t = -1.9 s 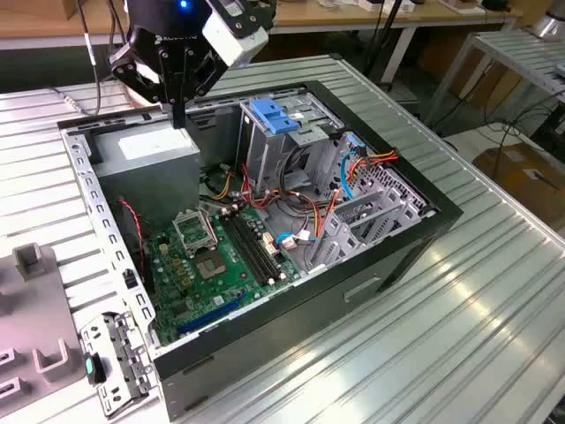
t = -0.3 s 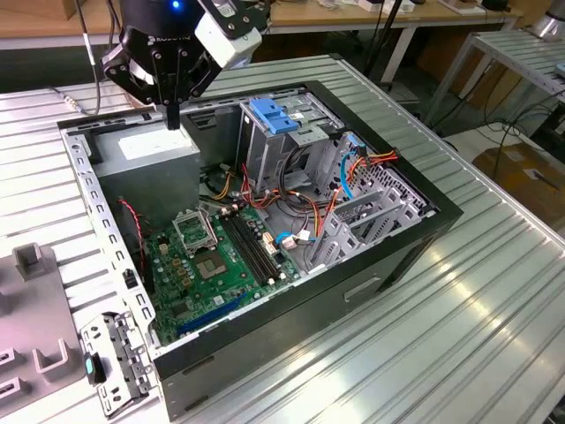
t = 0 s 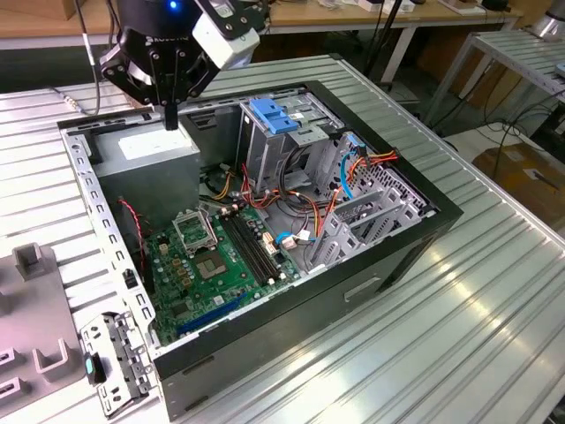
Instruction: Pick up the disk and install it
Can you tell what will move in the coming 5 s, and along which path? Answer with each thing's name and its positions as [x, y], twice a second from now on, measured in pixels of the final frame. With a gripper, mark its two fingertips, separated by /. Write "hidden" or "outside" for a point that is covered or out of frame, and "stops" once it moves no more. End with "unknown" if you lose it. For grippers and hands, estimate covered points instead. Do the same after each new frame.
gripper: [172, 129]/[171, 129] [169, 129]/[169, 129] [166, 130]/[166, 130] [164, 130]/[164, 131] [162, 131]/[162, 131] [161, 131]/[160, 131] [160, 131]/[159, 131] stops

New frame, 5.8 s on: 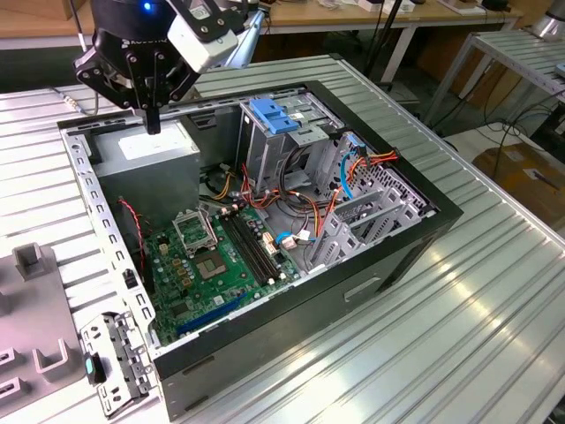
gripper: [154, 133]/[154, 133] [153, 133]/[153, 133] [152, 133]/[151, 133] [151, 133]/[151, 134] [150, 134]/[150, 134] [149, 134]/[148, 134] [147, 135]/[146, 135] [145, 135]/[145, 135] stops

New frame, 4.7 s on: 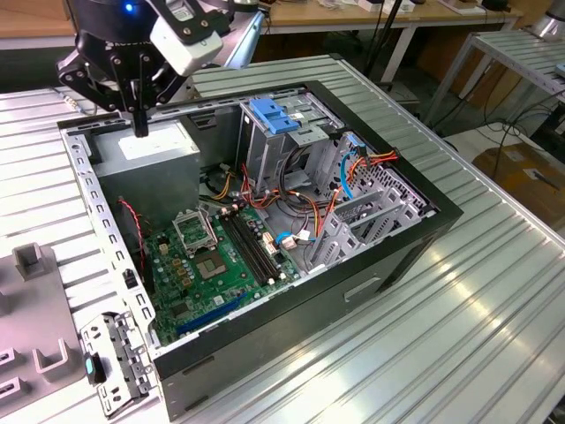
gripper: [143, 136]/[142, 136] [141, 136]/[141, 136] [140, 136]/[140, 136] [139, 137]/[138, 137] [138, 137]/[137, 137] [136, 137]/[136, 138] [135, 138]/[134, 138] [133, 138]/[133, 139] [132, 139]/[131, 139] stops

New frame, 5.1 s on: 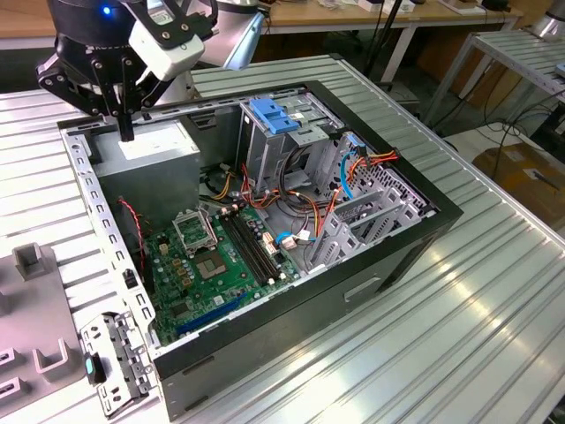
gripper: [129, 140]/[128, 140] [127, 140]/[127, 141] [125, 141]/[125, 141] [123, 142]/[122, 142] [118, 143]/[117, 143] [116, 144]/[115, 144] [113, 145]/[112, 145] [111, 145]/[110, 145] [109, 146]/[108, 146] [107, 147]/[106, 147] [104, 147]/[104, 148]

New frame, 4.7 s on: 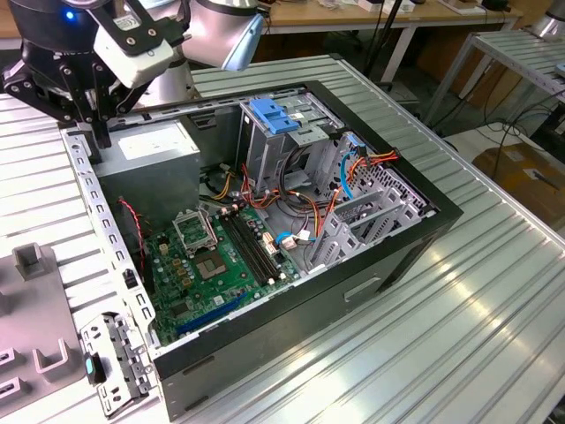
gripper: [106, 147]/[105, 147] [103, 148]/[103, 148] [101, 148]/[101, 149] [99, 149]/[98, 149] [97, 150]/[96, 150] [94, 151]/[94, 151] [91, 152]/[90, 152] [87, 153]/[87, 153] [85, 154]/[84, 154] [82, 155]/[81, 155] [79, 156]/[78, 156]

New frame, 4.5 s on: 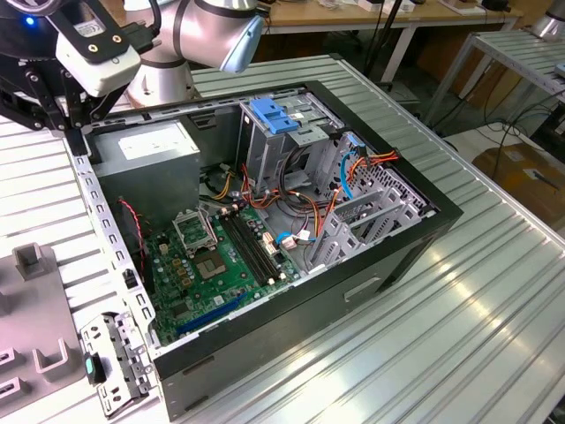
gripper: [82, 155]/[81, 155] [79, 156]/[78, 156] [76, 156]/[76, 156] [74, 157]/[73, 157] [70, 158]/[70, 158] [66, 159]/[66, 159] [59, 161]/[58, 161] [53, 163]/[52, 163] [49, 164]/[48, 164] [45, 165]/[44, 165] [42, 166]/[41, 166]

